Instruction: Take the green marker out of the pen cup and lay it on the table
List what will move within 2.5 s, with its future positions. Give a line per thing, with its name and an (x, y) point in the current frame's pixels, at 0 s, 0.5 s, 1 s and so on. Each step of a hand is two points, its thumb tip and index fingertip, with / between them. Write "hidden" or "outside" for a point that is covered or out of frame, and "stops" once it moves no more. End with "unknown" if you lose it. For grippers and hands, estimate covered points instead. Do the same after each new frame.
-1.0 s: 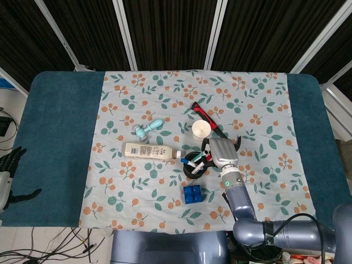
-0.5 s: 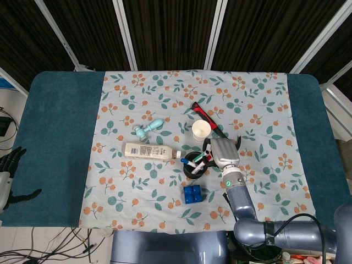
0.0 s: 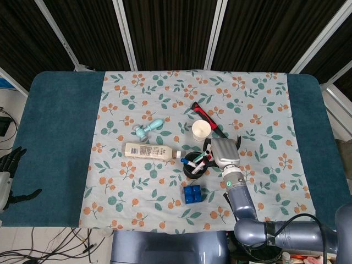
green marker: (199, 158) (204, 151) (217, 149) (233, 169) (239, 175) (240, 175)
right robot hand: (205, 157)/(205, 151) (210, 151)/(210, 145) (224, 150)/(224, 143) (242, 169)/(242, 163) (247, 177)/(251, 150) (267, 192)/(272, 152)

